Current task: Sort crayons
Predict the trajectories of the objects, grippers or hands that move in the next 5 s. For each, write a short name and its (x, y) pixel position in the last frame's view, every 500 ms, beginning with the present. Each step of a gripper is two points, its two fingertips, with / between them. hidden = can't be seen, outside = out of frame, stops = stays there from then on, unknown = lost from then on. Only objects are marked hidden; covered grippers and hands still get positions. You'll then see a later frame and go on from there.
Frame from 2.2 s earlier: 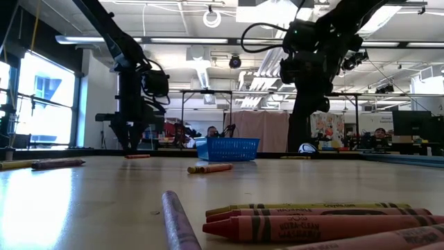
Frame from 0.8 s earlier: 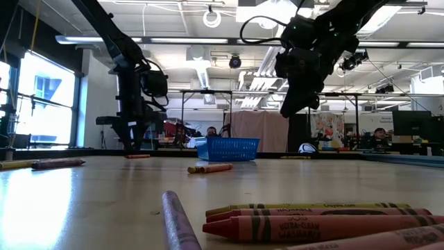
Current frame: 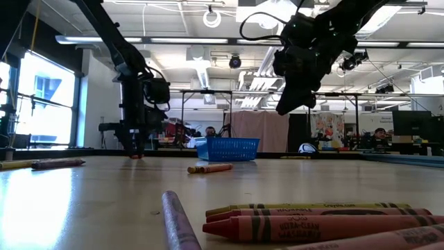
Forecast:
orange crayon: (137, 156) (139, 154) (153, 144) (202, 108) (222, 116) hidden hidden hidden hidden hidden hidden
robot's left gripper: (131, 160)/(138, 160) (130, 161)/(131, 161) (152, 141)/(152, 141) (208, 98)/(208, 98) (224, 118)/(224, 118) (220, 126)/(224, 124) (228, 97)/(231, 93) (113, 72)/(116, 70) (64, 90)/(69, 88) (59, 122)/(67, 122) (41, 153)/(54, 155)
robot's right gripper: (279, 111)/(280, 114) (278, 111)/(279, 114) (278, 111)/(279, 114) (275, 109)/(276, 112) (267, 105)/(268, 108) (267, 105)/(268, 108) (268, 106)/(269, 108) (272, 109)/(274, 112) (285, 117)/(288, 120) (295, 122)/(297, 125) (295, 122)/(296, 124)

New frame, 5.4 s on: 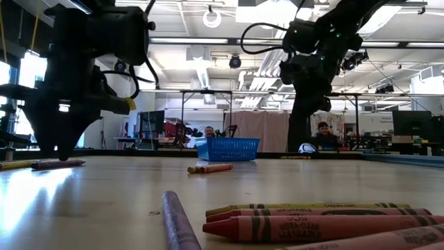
purple crayon: (58, 164) (61, 164) (65, 165) (80, 144) hidden hidden hidden hidden hidden hidden hidden
robot's left gripper: (48, 156)/(61, 158) (54, 161)/(67, 164) (60, 169)/(66, 170) (82, 145)/(83, 145) outside outside outside outside (62, 125)/(70, 126) (15, 132)/(25, 133) (1, 150)/(10, 150)
robot's right gripper: (294, 121)/(295, 124) (294, 121)/(295, 124) (293, 121)/(295, 124) (293, 122)/(295, 124) (293, 122)/(294, 124) (282, 116)/(284, 119) (282, 116)/(284, 119) (272, 110)/(274, 112) stops

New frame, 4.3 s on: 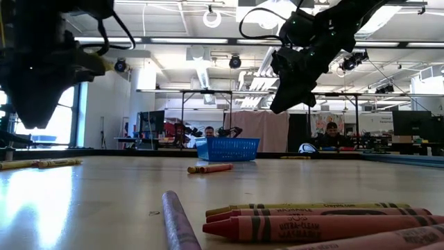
yellow crayon: (19, 165) (19, 165) (19, 165) (19, 165) (19, 165) (19, 165) (22, 163) (65, 120) (140, 56) (172, 29) (197, 25)
yellow crayon: (60, 162) (60, 162) (60, 162) (60, 162) (60, 162) (61, 163) (69, 163) (103, 164) (133, 165) (160, 166) (183, 166)
robot's left gripper: (30, 128)/(39, 128) (7, 144)/(17, 144) outside/(8, 152) (3, 151)/(12, 152) (8, 153)/(17, 154) (4, 161)/(13, 163) outside/(1, 173) (48, 129)/(48, 129) (145, 51)/(145, 51) (179, 20)/(180, 20) (200, 21)/(200, 21)
robot's right gripper: (273, 110)/(275, 113) (273, 110)/(275, 113) (273, 110)/(275, 113) (273, 110)/(275, 113) (273, 110)/(275, 113) (273, 110)/(275, 113) (273, 110)/(275, 113) (273, 110)/(276, 113) (240, 71)/(242, 77) (224, 32)/(228, 47) (220, 17)/(225, 34)

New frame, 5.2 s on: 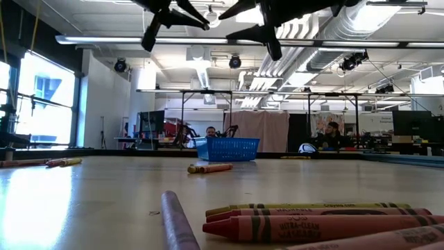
yellow crayon: (207, 27) (225, 33) (230, 35) (248, 50) (372, 40) hidden hidden hidden hidden hidden hidden
yellow crayon: (192, 166) (205, 166) (212, 166) stops
robot's left gripper: (208, 24)/(208, 24) (227, 36)/(227, 36) (232, 33)/(232, 33) (230, 39)/(235, 30) (228, 53)/(232, 43) (217, 71)/(221, 63) (213, 74)/(217, 66) (164, 100)/(168, 93) (78, 78)/(78, 73) (79, 48)/(81, 42) (80, 48)/(82, 41)
robot's right gripper: (221, 21)/(226, 37) (221, 22)/(227, 38) (223, 27)/(225, 35) (233, 44)/(233, 45) (402, 38)/(402, 39) outside outside outside (298, 125)/(310, 135) (224, 149)/(238, 154) (201, 163)/(216, 165)

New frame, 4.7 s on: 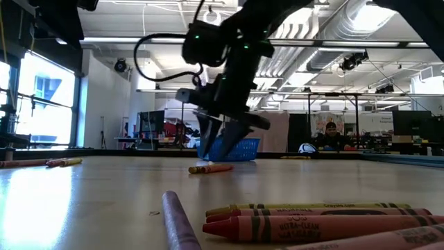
yellow crayon: (214, 166) (213, 166) (215, 120) (216, 92) hidden hidden hidden hidden hidden hidden hidden
yellow crayon: (207, 169) (207, 169) (218, 170) (227, 170) (231, 171) stops
orange crayon: (217, 168) (217, 168) (231, 170) (244, 171) (251, 172) stops
robot's left gripper: (79, 47)/(82, 41) (81, 49)/(84, 42) (85, 50)/(88, 44) (90, 52)/(94, 47) (125, 59)/(130, 53) (171, 52)/(177, 44) (176, 46)/(182, 38) (175, 47)/(181, 39) (164, 44)/(168, 36) (147, 44)/(149, 38) (146, 54)/(150, 50)
robot's right gripper: (206, 155)/(221, 158) (203, 167)/(217, 168) (207, 158)/(208, 158) (281, 51)/(281, 52) outside outside outside outside (339, 96)/(343, 98) (287, 107)/(293, 109) (276, 115)/(283, 118)

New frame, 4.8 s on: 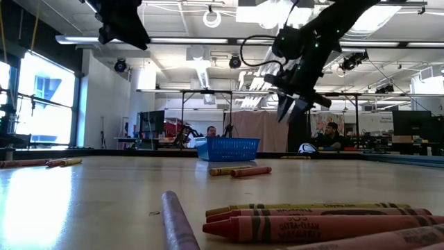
yellow crayon: (296, 158) (296, 158) (296, 158) (296, 158) (296, 158) (298, 158) (306, 158) (314, 158) (318, 158) stops
robot's left gripper: (147, 48)/(149, 44) (143, 61)/(147, 57) (141, 63)/(146, 59) (140, 63)/(145, 60) (140, 63)/(145, 60) (141, 63)/(146, 60) (139, 65)/(143, 62) (136, 66)/(140, 63) stops
robot's right gripper: (278, 121)/(287, 123) (292, 122)/(296, 122) (289, 143)/(292, 143) (287, 147)/(290, 147) (282, 150)/(289, 149) (276, 149)/(284, 148) (282, 158)/(290, 156) (298, 156)/(306, 152) (314, 152)/(320, 148) (324, 149)/(326, 146) (320, 154)/(322, 152)

